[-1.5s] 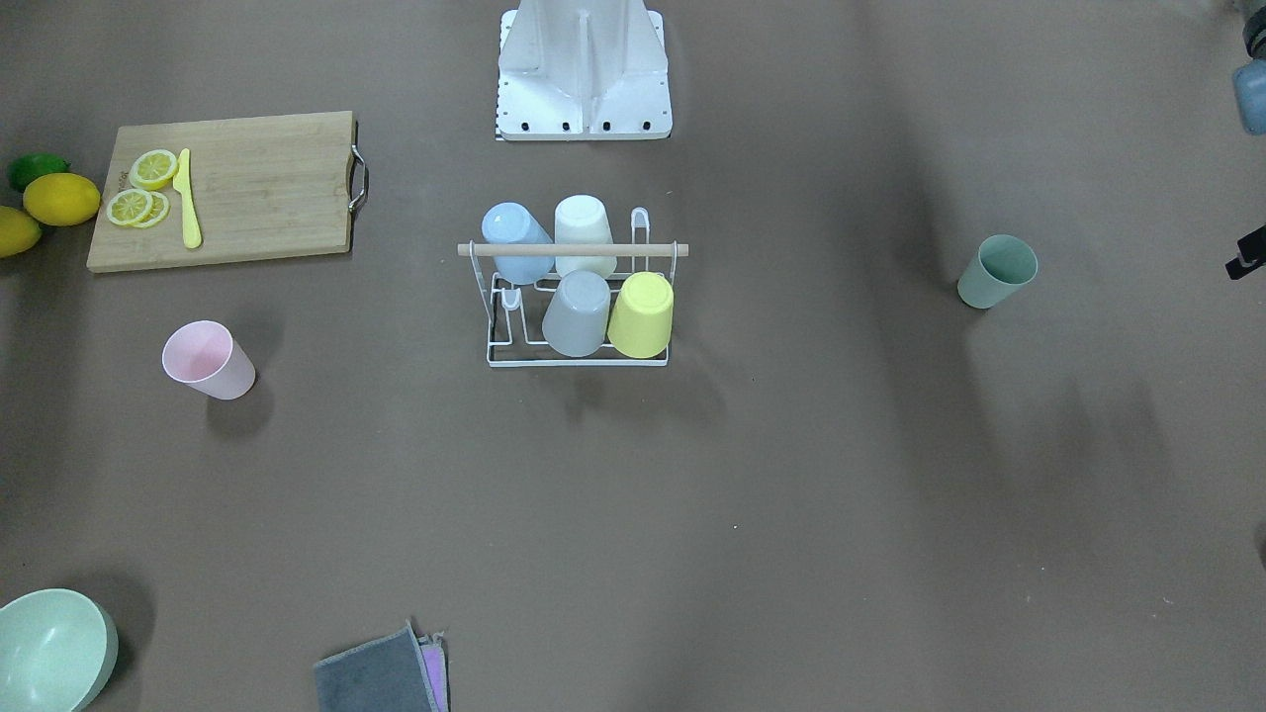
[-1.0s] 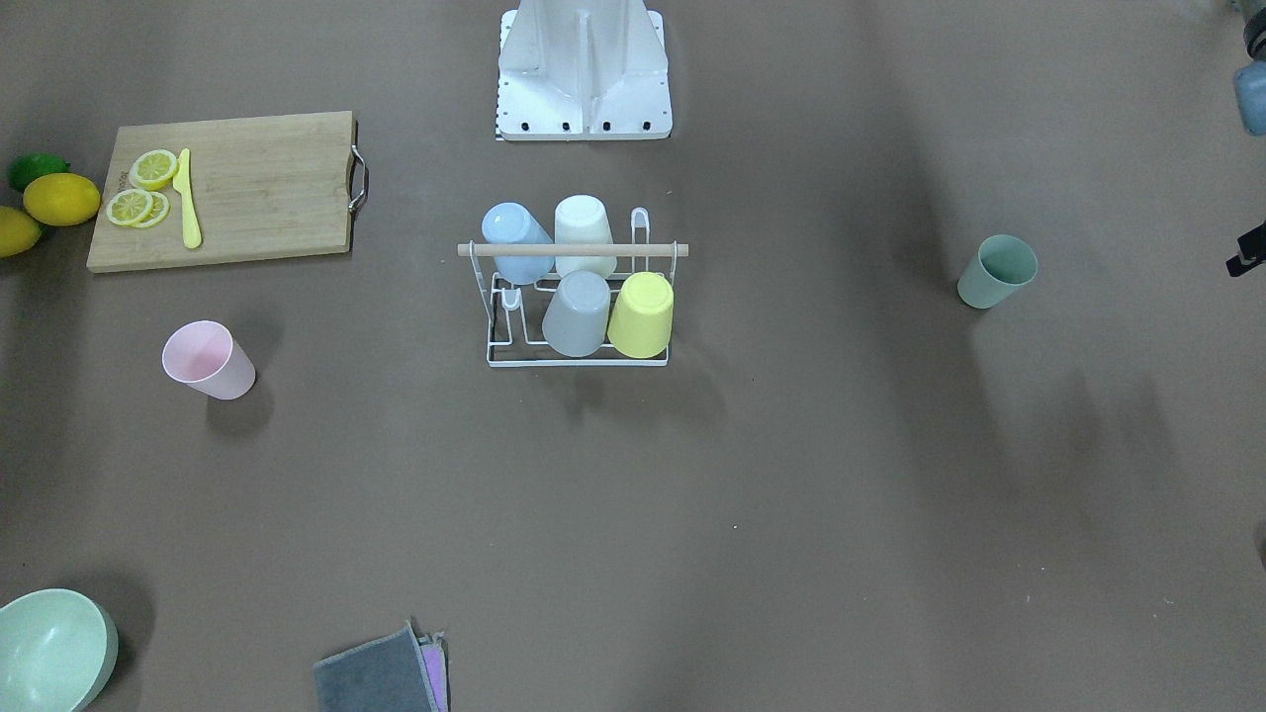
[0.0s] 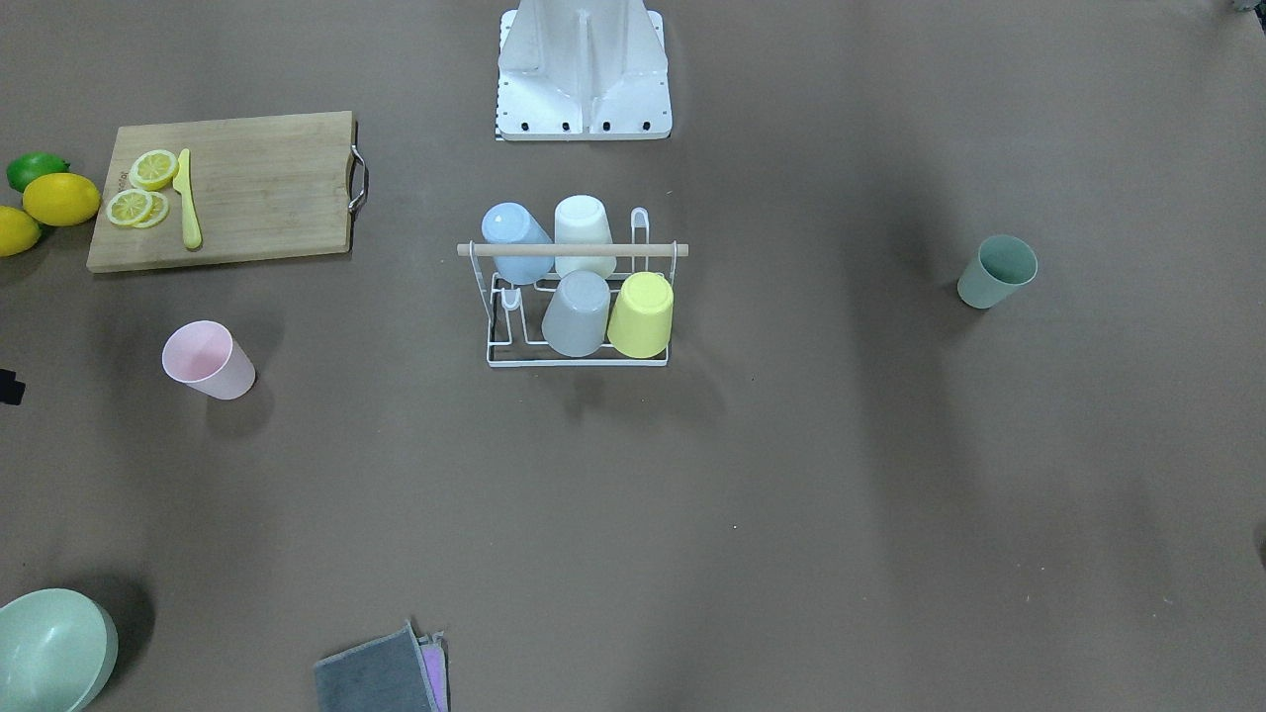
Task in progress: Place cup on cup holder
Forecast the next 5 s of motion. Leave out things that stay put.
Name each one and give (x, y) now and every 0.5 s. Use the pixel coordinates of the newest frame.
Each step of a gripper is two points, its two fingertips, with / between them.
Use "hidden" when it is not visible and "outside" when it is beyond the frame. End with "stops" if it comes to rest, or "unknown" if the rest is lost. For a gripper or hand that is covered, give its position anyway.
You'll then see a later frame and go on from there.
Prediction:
robot's left gripper: outside outside outside outside (1243, 372)/(1164, 389) (1155, 346)/(1080, 363) (1093, 333)/(1022, 348) (1058, 309)/(990, 319) (1039, 286)/(973, 292) (1021, 278)/(956, 282) (1014, 271)/(951, 276)
robot's right gripper: outside (88, 429)/outside (152, 436)/(55, 436) (173, 431)/(80, 435) (188, 413)/(98, 424) (195, 401)/(108, 407) (204, 395)/(119, 398) (211, 390)/(127, 393) (222, 384)/(142, 386) (211, 382)/(154, 383) (186, 395)/(127, 398)

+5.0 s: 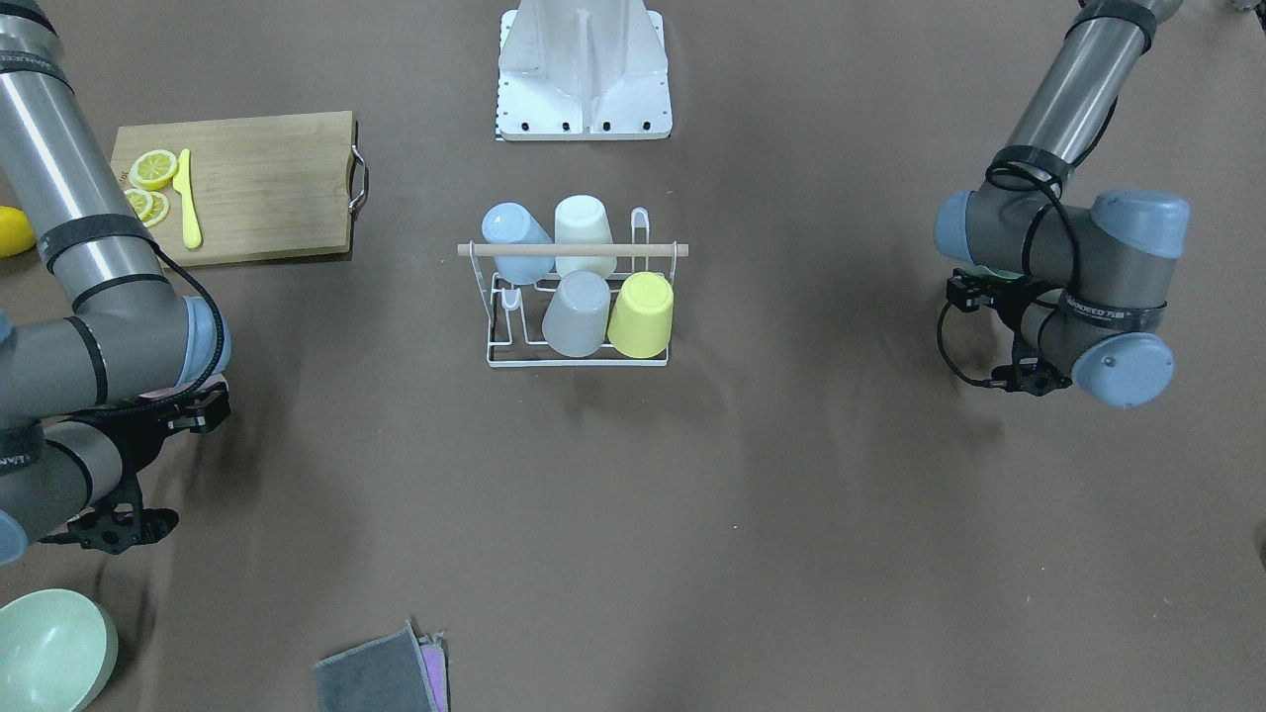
pink cup: hidden hidden hidden (216, 366) (215, 345) (214, 323) (248, 303) (325, 286) (386, 276) (430, 273) (463, 269)
green cup: hidden hidden hidden hidden hidden hidden (1222, 409) hidden hidden (1219, 459) (1037, 374)
robot's left gripper: (1014, 271)/(951, 276) (1008, 265)/(963, 268) (1002, 263)/(958, 268) (1030, 280)/(987, 287) (1099, 325)/(1056, 335) (1176, 389)/(1133, 399) (1264, 456)/(1228, 468) outside outside outside (1112, 403)/(1047, 351)
robot's right gripper: (186, 395)/(127, 398) (206, 416)/(153, 439) (212, 412)/(174, 452) (222, 343)/(216, 406) (157, 280)/(184, 357) (122, 261)/(152, 338) (227, 256)/(251, 316) (322, 240)/(348, 290) (387, 231)/(418, 276) (423, 234)/(455, 277) (458, 232)/(492, 275)

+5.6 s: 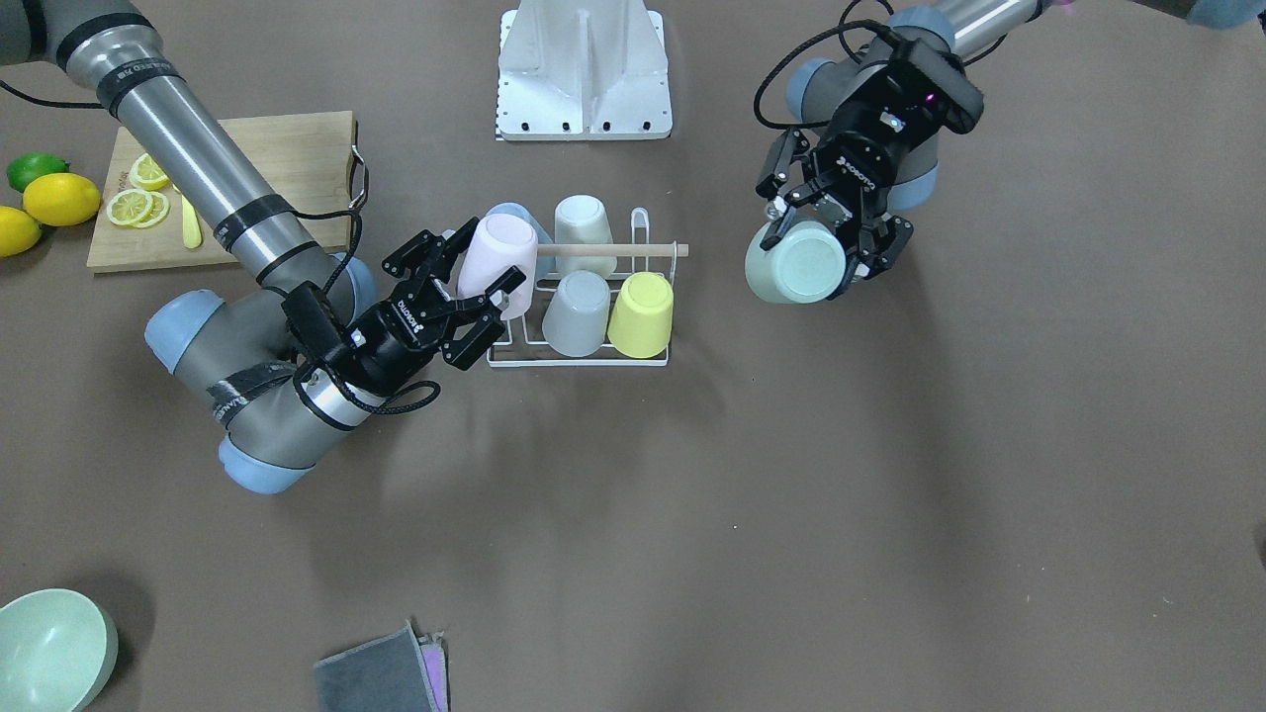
pink cup: (497, 263) (507, 302) stops
green cup: (795, 261) (729, 231) (688, 206) (649, 181) (652, 192) (653, 205) (649, 219) (645, 231) stops
robot's left gripper: (865, 298)/(805, 249) (748, 246)/(691, 203) (680, 206)/(627, 165) (669, 205)/(617, 166) (674, 219)/(623, 183) (670, 228)/(619, 193) (668, 230)/(618, 195) (683, 233)/(620, 194) (698, 235)/(625, 191) (812, 260)/(717, 220) (1105, 391)/(981, 377)
robot's right gripper: (480, 227)/(516, 271) (471, 229)/(519, 291) (430, 241)/(476, 319) (342, 291)/(395, 393) (312, 363)/(363, 436) (312, 377)/(318, 407) (270, 329)/(244, 357) (181, 308)/(128, 333) (69, 289)/outside outside outside

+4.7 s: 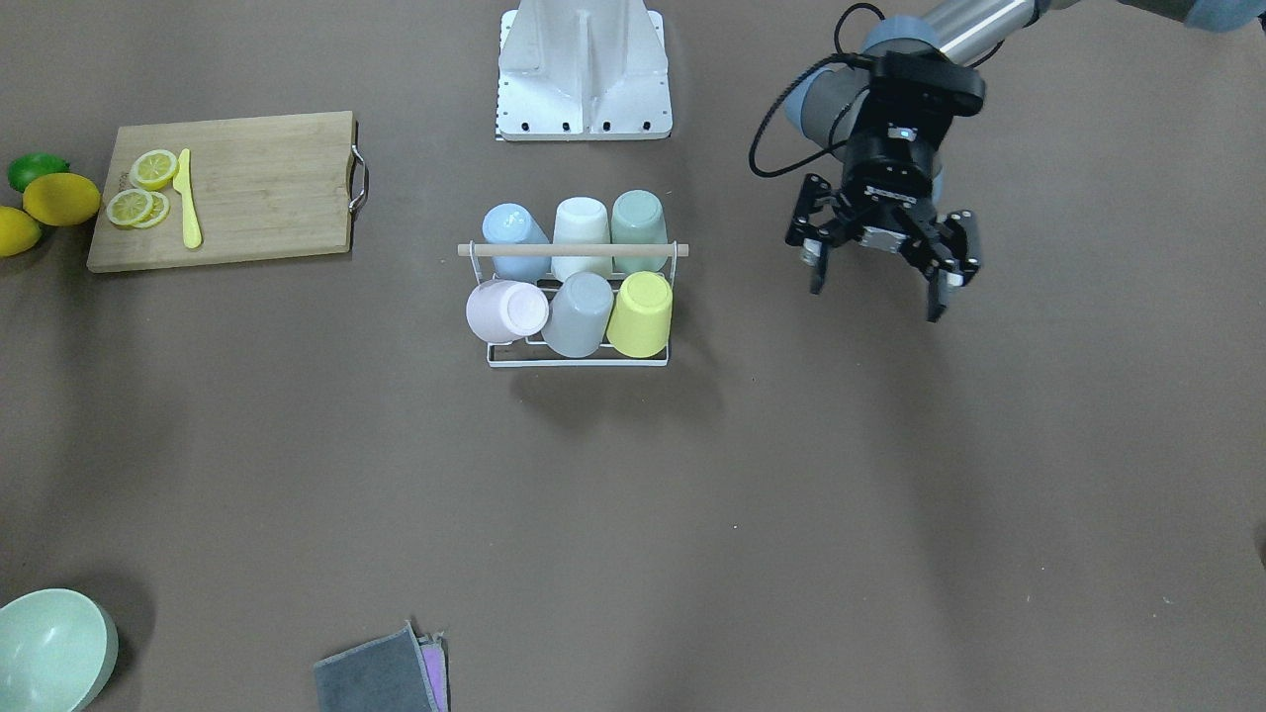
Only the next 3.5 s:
robot's left gripper: (930, 307)/(820, 277) (1196, 457)/(1071, 448) (1260, 528)/(1142, 518) (1197, 484)/(1108, 475) (1236, 424)/(1153, 415) outside/(1225, 368) outside outside

